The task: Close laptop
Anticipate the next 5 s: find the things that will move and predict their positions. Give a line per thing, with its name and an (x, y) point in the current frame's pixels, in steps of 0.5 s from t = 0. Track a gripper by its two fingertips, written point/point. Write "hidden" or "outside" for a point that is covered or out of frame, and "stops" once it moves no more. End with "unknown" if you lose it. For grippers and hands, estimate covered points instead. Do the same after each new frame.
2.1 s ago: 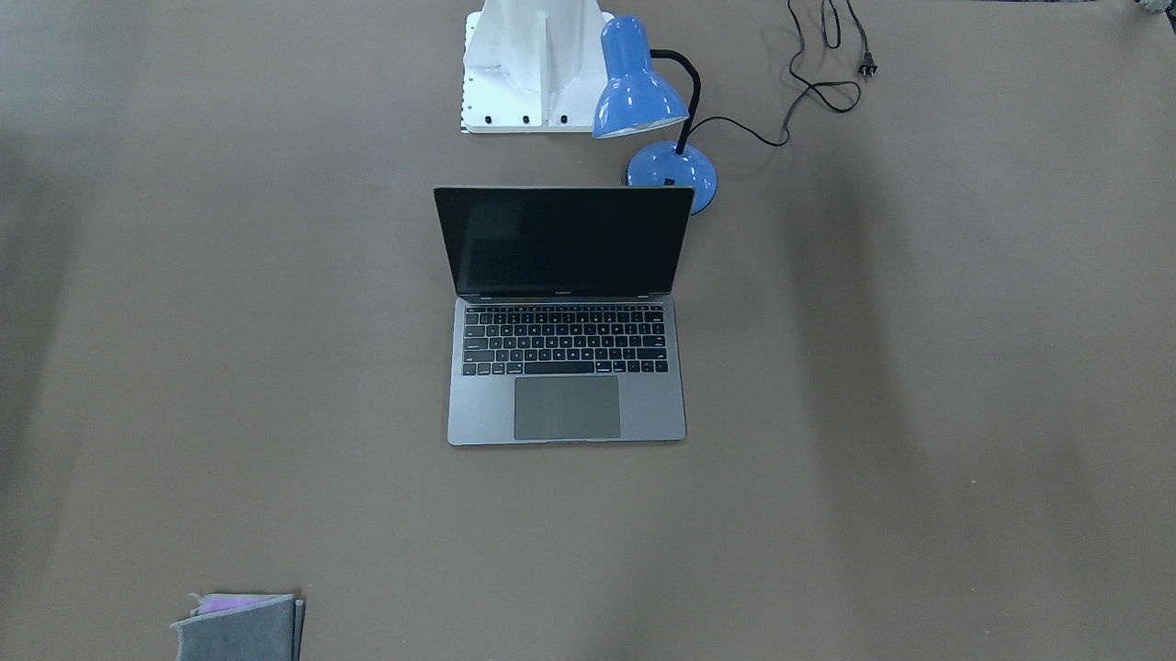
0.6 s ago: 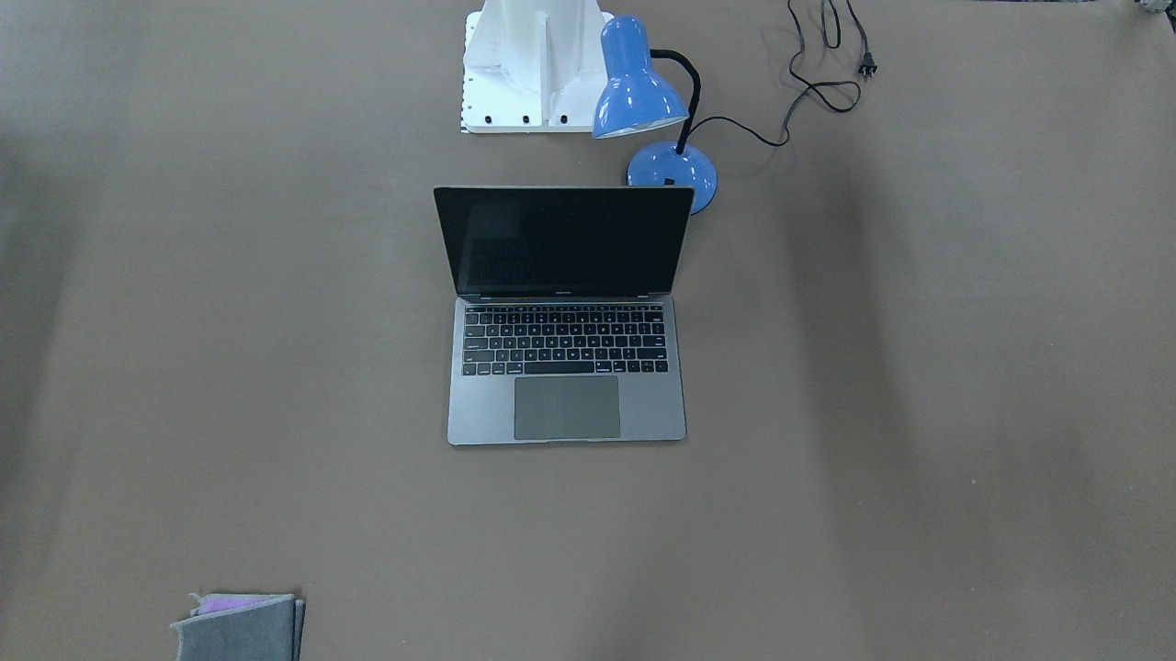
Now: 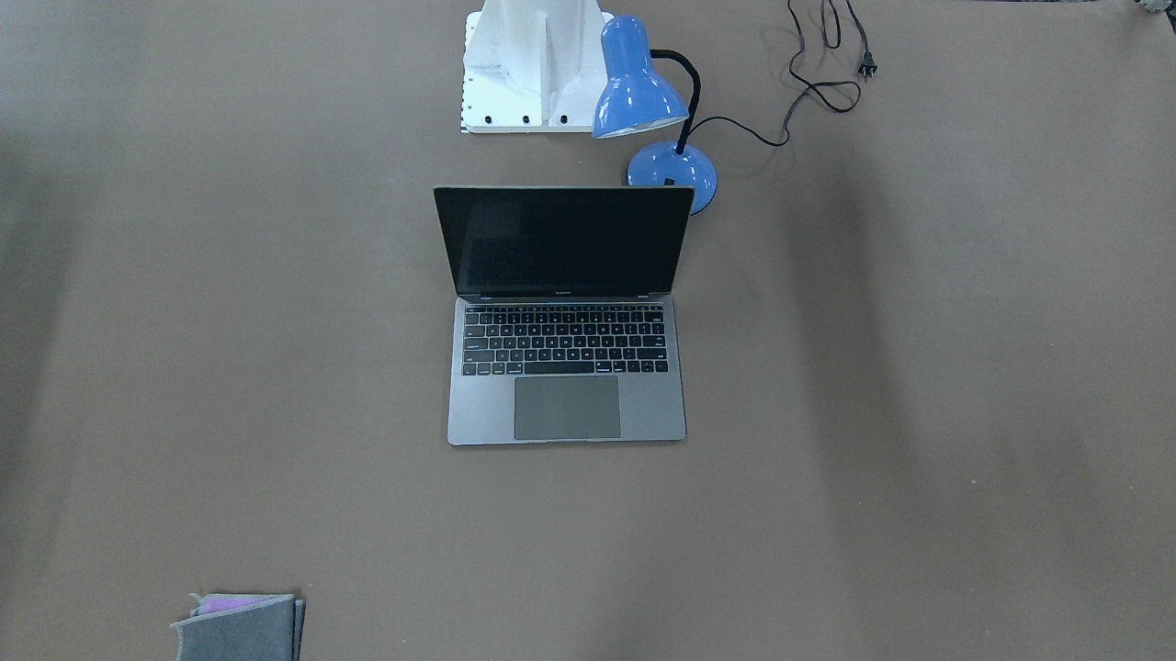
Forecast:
robot's left gripper: outside outside outside outside (1132, 339)/(1059, 329) (951, 336)/(900, 328) (796, 288)/(794, 287) (746, 246)/(746, 246) (700, 228)/(700, 228) (690, 219)/(690, 219) (695, 213)/(695, 213)
robot's right gripper: outside outside outside outside (51, 340)/outside (234, 326)/(174, 344) (334, 277)/(317, 284) (371, 210)/(371, 210) (402, 176)/(402, 176) (411, 170)/(411, 170) (411, 170)/(411, 170)

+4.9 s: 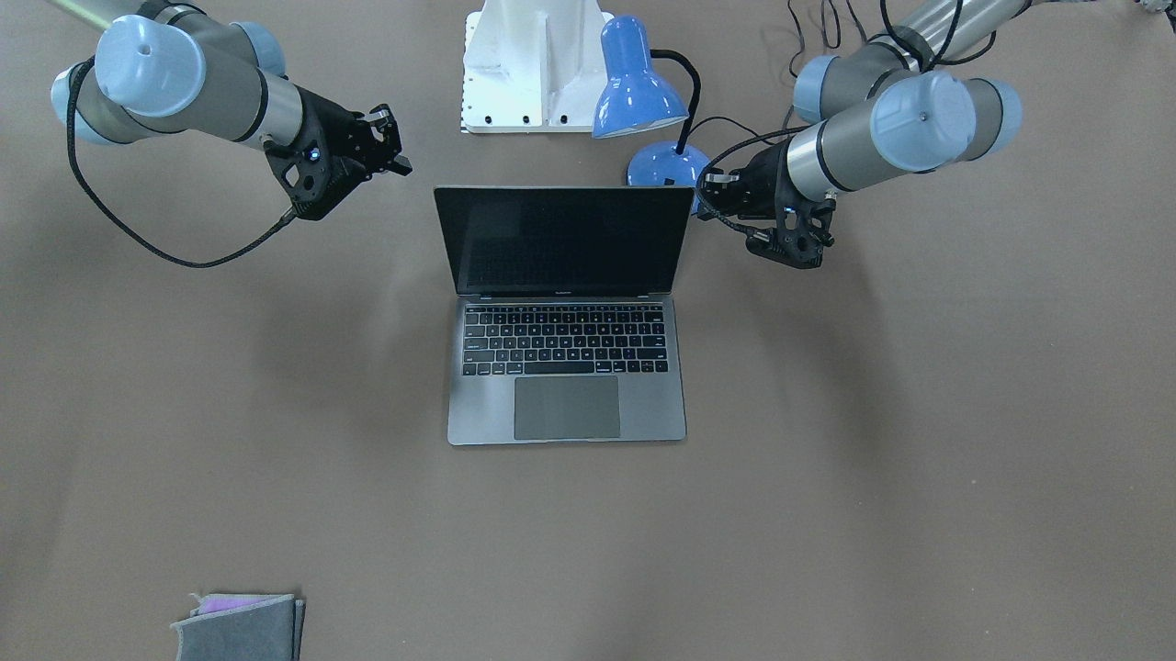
grey laptop: (566, 314) (566, 314) (566, 314) (566, 314) (566, 315) (566, 321) (566, 335) (566, 355) (566, 367) stops
robot's left gripper: (693, 215)/(693, 215) (698, 204)/(698, 204) (686, 191)/(686, 191) (669, 187)/(669, 187) (658, 188)/(658, 188) (658, 196)/(658, 196) (670, 239)/(670, 239) (669, 284)/(669, 284) (665, 309)/(665, 309) (669, 339)/(669, 339) (671, 374)/(671, 374)
robot's right gripper: (411, 170)/(411, 170) (412, 170)/(412, 170) (427, 171)/(427, 171) (454, 187)/(454, 187) (457, 200)/(457, 200) (452, 212)/(452, 212) (450, 229)/(450, 229) (450, 268)/(450, 268) (450, 303)/(450, 303) (455, 334)/(455, 334) (459, 367)/(459, 367)

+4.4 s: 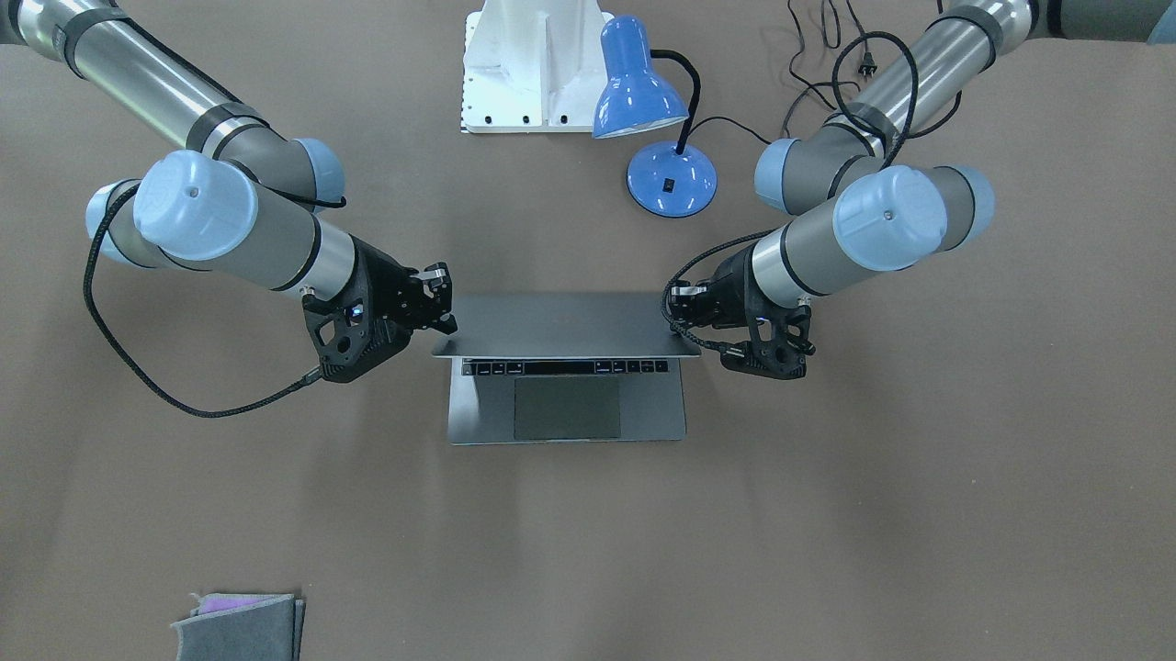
robot's left gripper: (667, 328)/(667, 328) (671, 367)/(671, 367) (670, 378)/(670, 378) (672, 390)/(672, 390) (667, 402)/(667, 402) (668, 404)/(668, 404) (759, 415)/(742, 414) (1043, 423)/(983, 421) outside outside outside
robot's right gripper: (452, 327)/(452, 327) (457, 353)/(457, 353) (470, 398)/(470, 398) (470, 416)/(470, 416) (468, 420)/(468, 420) (458, 428)/(458, 428) (384, 443)/(376, 445) (190, 475)/(127, 483) outside outside outside

